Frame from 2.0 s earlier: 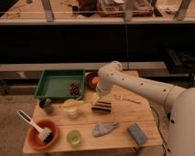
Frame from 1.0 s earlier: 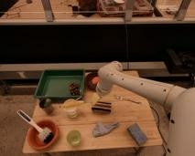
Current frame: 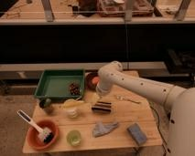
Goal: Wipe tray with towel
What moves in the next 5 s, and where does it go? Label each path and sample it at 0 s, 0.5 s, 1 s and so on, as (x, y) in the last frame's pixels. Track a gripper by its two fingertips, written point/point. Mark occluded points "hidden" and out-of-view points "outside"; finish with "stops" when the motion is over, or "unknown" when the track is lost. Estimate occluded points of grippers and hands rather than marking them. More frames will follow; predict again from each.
grey towel: (104, 129) (104, 129) (104, 129) (104, 129) (104, 129) (105, 130) (103, 126) (100, 115) hidden (67, 77) (65, 76)
robot's right gripper: (106, 93)/(93, 104) (107, 94)/(94, 105) (110, 108)/(97, 122) (110, 120)/(97, 137) (104, 125)/(98, 133) (102, 129)/(101, 130) (100, 126)/(99, 127) (94, 109)/(93, 110) (73, 84)/(73, 85) (63, 77)/(62, 78) (63, 76)/(62, 77)

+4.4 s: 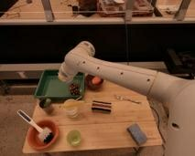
grey towel: (68, 78) (65, 76) (63, 74) (60, 74) (59, 78) (58, 82) (57, 86) (58, 88) (57, 88) (61, 84) (61, 80)
robot's right gripper: (63, 77)/(62, 78) (63, 77)/(63, 78) (58, 71)/(57, 72) (57, 73)/(56, 74) (54, 80)/(53, 80) (54, 82)/(54, 83) (53, 85)/(52, 86) (54, 88)/(54, 88) (53, 91)/(53, 91) (60, 86)/(59, 87) (58, 80)/(58, 81)

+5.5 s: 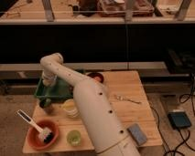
grey towel: (51, 82) (49, 87) (58, 88) (60, 82) (59, 80) (51, 82) (56, 86) (62, 87) (58, 87) (53, 88) (53, 87)
robot's right gripper: (47, 82)/(47, 83) (45, 87)/(45, 88) (55, 89)/(54, 90) (60, 84)/(60, 85) (57, 78)/(56, 79) (47, 84)/(47, 85) (48, 90)/(48, 91) (59, 88)/(59, 88) (56, 81)/(56, 82) (48, 84)/(47, 84) (48, 90)/(47, 91)

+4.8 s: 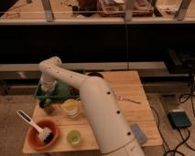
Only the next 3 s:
grey towel: (51, 88) (58, 86) (65, 84) (57, 85) (48, 86) (56, 87) (63, 87)
robot's right gripper: (46, 88)/(46, 89) (53, 90)/(53, 91) (61, 85)/(60, 86) (54, 81)/(54, 82) (44, 87)/(43, 88) (50, 89)/(49, 90) (60, 86)/(60, 87)

